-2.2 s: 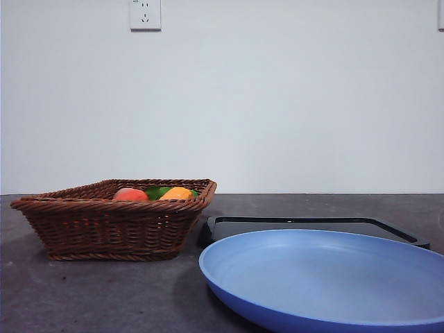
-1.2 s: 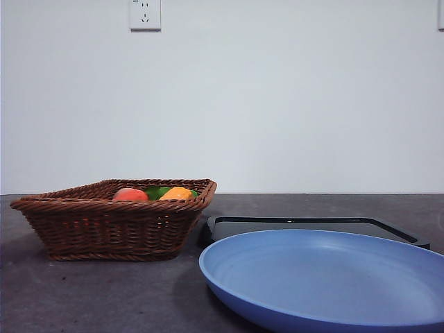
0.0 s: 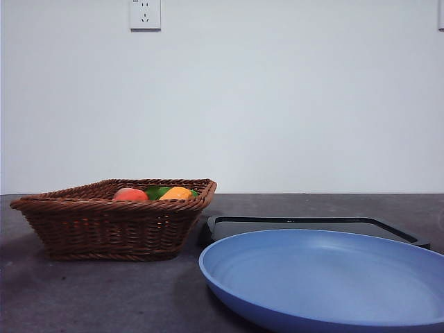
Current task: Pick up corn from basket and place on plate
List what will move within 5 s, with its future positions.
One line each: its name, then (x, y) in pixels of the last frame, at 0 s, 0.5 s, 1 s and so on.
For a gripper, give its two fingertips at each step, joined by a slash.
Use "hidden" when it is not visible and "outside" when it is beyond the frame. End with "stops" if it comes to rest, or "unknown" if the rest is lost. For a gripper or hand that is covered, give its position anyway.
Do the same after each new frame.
blue plate: (334, 282) (334, 282) (335, 281) (350, 259) (379, 113) (388, 97) (388, 97) (365, 104) (281, 131) (265, 142) (267, 142)
orange-yellow corn cob: (168, 204) (168, 204) (168, 204) (168, 204) (168, 204) (168, 204) (168, 204) (171, 167) (196, 68) (229, 121) (234, 124)
left gripper: outside outside outside (38, 38)/(7, 70) (153, 101)/(114, 130) (188, 186)/(151, 207) (188, 210)/(151, 220) (184, 170)/(157, 181) (213, 62)/(179, 85) (247, 118)/(212, 132) (252, 115)/(215, 134)
right gripper: outside (400, 224)/(442, 239) (410, 275)/(425, 279) (420, 230)/(432, 236) outside outside outside outside (353, 125)/(362, 130) (336, 140)/(345, 144) (338, 140)/(347, 144)

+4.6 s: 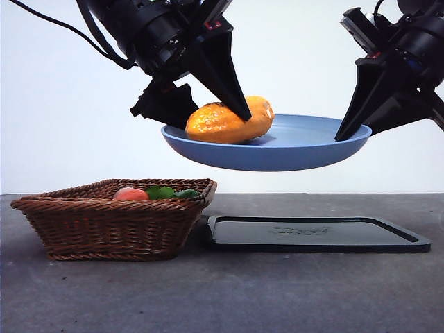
blue plate: (266, 142) (267, 142) (274, 144) (295, 166) (297, 217) stops
orange-yellow corn cob: (230, 121) (235, 124) (245, 126) (269, 151) (269, 205) stops
left gripper: (248, 119)/(213, 133) (253, 115)/(215, 135) (247, 55)/(214, 89) outside outside outside outside outside outside outside outside
right gripper: (337, 140)/(346, 144) (338, 140)/(347, 144) (343, 145)/(351, 149) (357, 167)/(364, 171) (354, 219)/(361, 221) (365, 175)/(383, 186) (383, 92)/(404, 106) (392, 17)/(404, 27) (373, 43)/(381, 49) stops

